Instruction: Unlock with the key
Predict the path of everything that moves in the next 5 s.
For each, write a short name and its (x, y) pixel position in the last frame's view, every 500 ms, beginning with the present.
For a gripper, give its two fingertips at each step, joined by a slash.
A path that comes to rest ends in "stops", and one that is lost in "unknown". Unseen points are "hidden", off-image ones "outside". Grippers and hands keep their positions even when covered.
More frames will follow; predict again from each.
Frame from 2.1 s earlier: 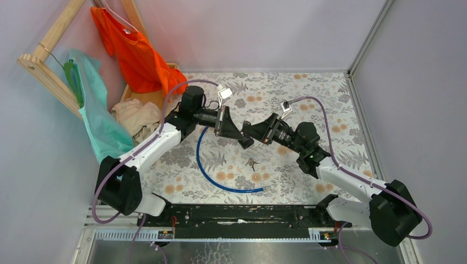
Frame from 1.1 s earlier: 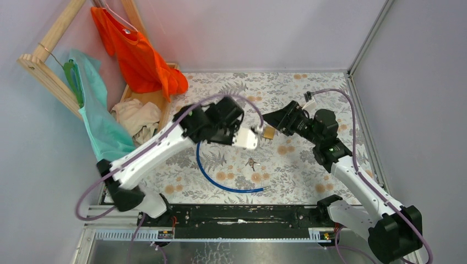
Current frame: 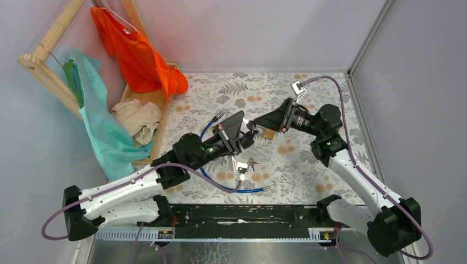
black-headed keys on a ring: (252, 128) (250, 128) (253, 135) (254, 138) (255, 141) (253, 142) (254, 143) (271, 145) stops
robot's left gripper: (245, 114)/(245, 114) (245, 115)/(245, 115) (245, 114)/(245, 114) (245, 108)/(239, 112) (223, 104)/(229, 131) (232, 121)/(232, 134) (227, 123)/(231, 136) (235, 119)/(234, 132) (240, 123)/(240, 133) (234, 128)/(234, 140) (235, 131)/(235, 139)
robot's right gripper: (254, 120)/(255, 119) (257, 121)/(255, 118) (249, 126)/(249, 125) (251, 128)/(251, 128) (253, 133)/(253, 133) (253, 140)/(253, 140) (250, 137)/(250, 137) (271, 140)/(271, 140) (277, 142)/(277, 142) stops

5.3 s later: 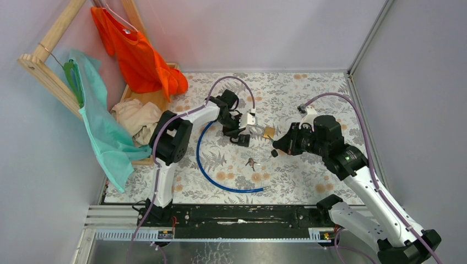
black padlock: (241, 140) (239, 142) (234, 144) (215, 150) (207, 154) (207, 154) (207, 154) (207, 154) (206, 154) stops
robot's left gripper: (236, 136)/(236, 137) (233, 124)/(233, 124) (237, 135)/(237, 135) (211, 145)/(211, 145) (201, 149)/(201, 154) (203, 136)/(200, 151) (204, 152)/(196, 162) (199, 156)/(194, 161) (198, 155)/(198, 156) (198, 154)/(193, 160) (203, 149)/(201, 156)

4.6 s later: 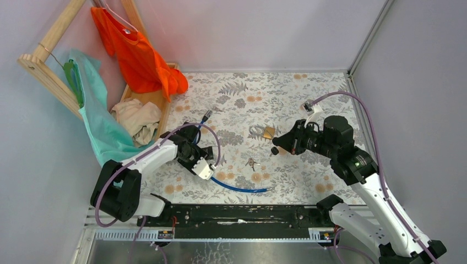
black padlock: (204, 153) (202, 153) (202, 155) (204, 155) (206, 156) (207, 157) (208, 159) stops
black-headed keys on a ring: (274, 145) (274, 146) (274, 147) (275, 147) (275, 148) (276, 148) (278, 150) (279, 151) (280, 152) stops
robot's left gripper: (199, 155)/(192, 163) (202, 152)/(199, 158) (200, 157)/(200, 160) (201, 156)/(202, 160) (202, 159)/(202, 159) (207, 157)/(207, 157) (197, 159)/(197, 159) (198, 164)/(198, 165) (200, 162)/(200, 164) (208, 156)/(207, 165) (217, 141)/(211, 162)
robot's right gripper: (275, 140)/(275, 140) (276, 141)/(276, 141) (275, 142)/(275, 142) (276, 143)/(276, 143) (276, 143)/(276, 143) (278, 143)/(278, 143) (279, 145)/(279, 145) (280, 146)/(280, 146) (281, 146)/(281, 146) stops

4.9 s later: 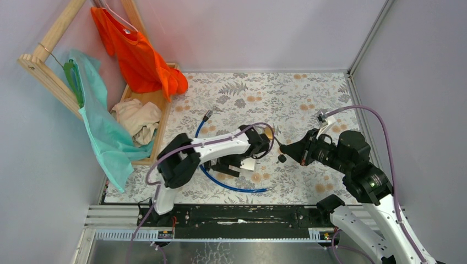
robot's left gripper: (215, 147)/(210, 167) (202, 108)/(203, 131) (213, 137)/(204, 157) (218, 156)/(201, 168) (216, 160)/(201, 168) (213, 159)/(201, 166) (209, 157)/(200, 164) (211, 152)/(202, 160) (214, 148)/(206, 158) (215, 150)/(207, 160) (213, 155)/(209, 162)
robot's right gripper: (282, 147)/(282, 147) (288, 140)/(288, 140) stops

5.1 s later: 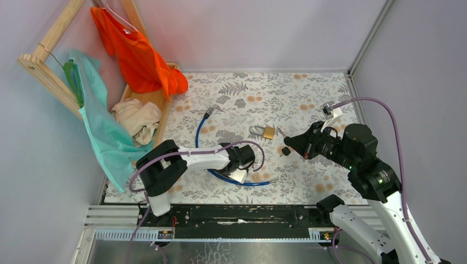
black padlock: hidden hidden (217, 155) (219, 121) (226, 130) (226, 133) (228, 136) (228, 139) (227, 141) stops
black-headed keys on a ring: (285, 145) (287, 144) (291, 139) (279, 137) (257, 143) (252, 145) (250, 145) (251, 148) (248, 149) stops
robot's left gripper: (213, 156)/(209, 162) (209, 155)/(206, 161) (207, 149)/(206, 154) (219, 116)/(220, 121) (226, 130)/(225, 135) (227, 133)/(225, 138) (230, 138)/(228, 143) (230, 140)/(228, 145) (228, 142)/(227, 147) (228, 142)/(226, 148) (229, 146)/(227, 151)
robot's right gripper: (287, 139)/(287, 139) (288, 138)/(288, 138) (292, 134)/(292, 134) (278, 130)/(278, 130) (257, 139)/(257, 139) (250, 141)/(250, 141) (249, 141)/(249, 141) (249, 144)/(249, 144) (246, 146)/(246, 146) stops

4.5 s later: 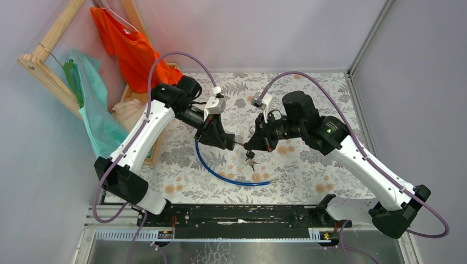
robot's left gripper: (228, 142)/(226, 147) (229, 146)/(227, 151) (230, 147)/(227, 153) (229, 147)/(227, 152) (229, 145)/(227, 151) (227, 145)/(226, 150) (226, 142)/(225, 148) (229, 142)/(229, 147) (238, 139)/(237, 144) (227, 139)/(227, 146) (235, 138)/(235, 143)
robot's right gripper: (246, 146)/(246, 146) (247, 148)/(247, 148) (249, 149)/(249, 149) (248, 149)/(248, 149) (246, 148)/(246, 148) (242, 147)/(242, 147) (239, 144)/(239, 144) (237, 142)/(237, 142) (242, 140)/(242, 140) (234, 142)/(234, 142) (242, 145)/(250, 127)

